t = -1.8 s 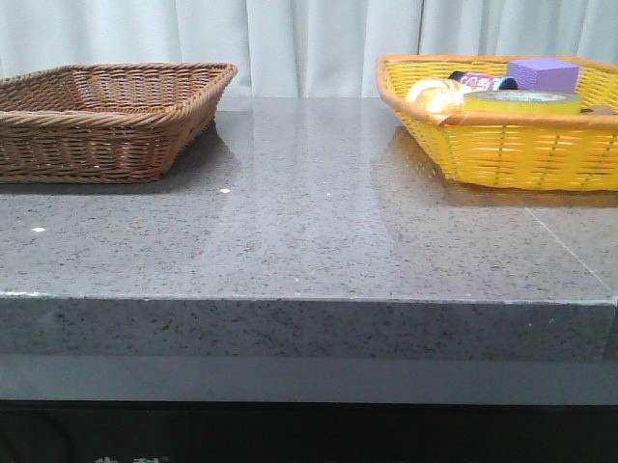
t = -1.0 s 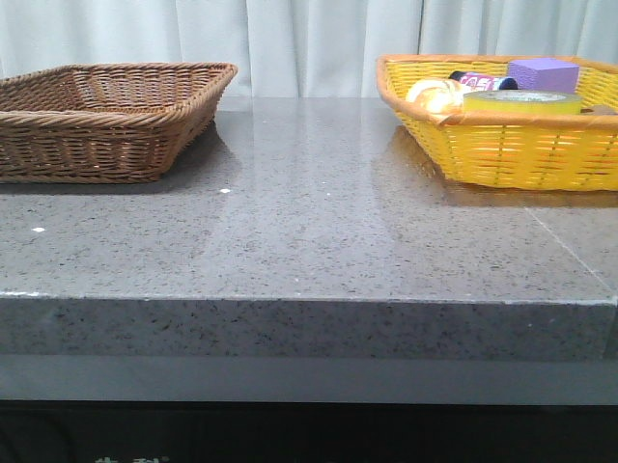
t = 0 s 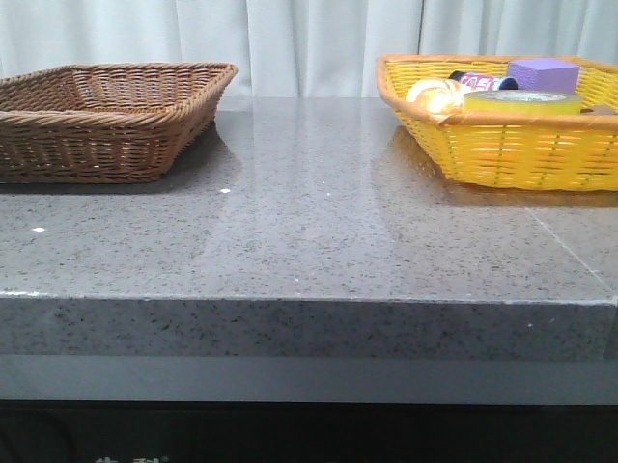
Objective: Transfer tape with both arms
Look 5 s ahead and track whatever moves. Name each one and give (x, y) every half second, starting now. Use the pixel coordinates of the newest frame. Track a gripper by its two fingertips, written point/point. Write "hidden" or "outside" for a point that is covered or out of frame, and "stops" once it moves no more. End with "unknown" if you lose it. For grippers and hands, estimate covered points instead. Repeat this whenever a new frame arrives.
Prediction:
yellow tape roll: (522, 123) (522, 123) (522, 123) (522, 123) (522, 123) (523, 122) (523, 101) (515, 32) (428, 43) (319, 96) (277, 137)
robot's right gripper: outside outside outside outside (574, 20)/outside (531, 96)/(582, 97) (540, 114)/(561, 114) (547, 34)/(569, 35) outside (295, 70)/(317, 67) (307, 144)/(326, 137)

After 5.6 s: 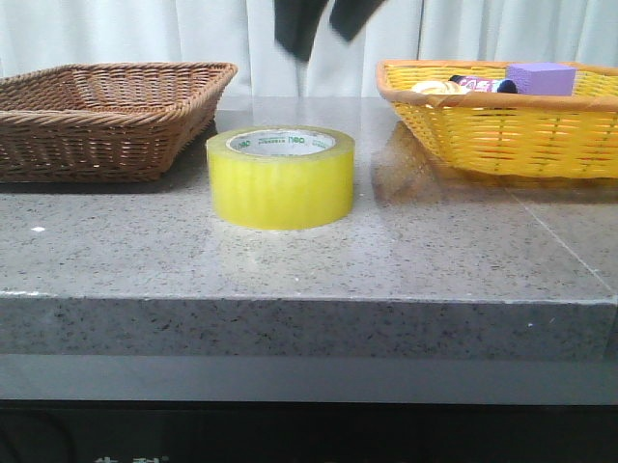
yellow tape roll: (280, 177) (280, 177) (280, 177) (280, 177) (281, 172) (283, 143) (286, 115) (271, 81) (165, 76) (83, 84) (92, 115)
robot's left gripper: outside outside outside outside (240, 54)/(250, 75) (277, 168)/(286, 195) (290, 196)/(294, 206) (297, 84)/(305, 92) (179, 25)/(193, 28) (121, 96)/(136, 98) (114, 84)/(143, 88)
robot's right gripper: (299, 29)/(346, 23) outside outside outside stops

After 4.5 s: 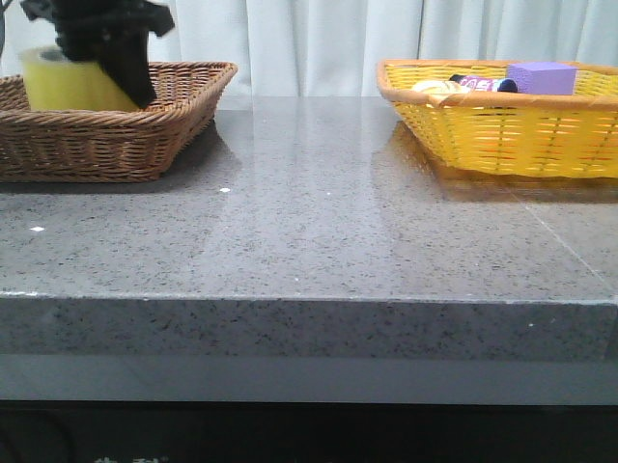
yellow tape roll: (83, 84) (92, 115) stops
robot's left gripper: (121, 96)/(136, 98) (113, 84)/(143, 88) outside outside outside stops

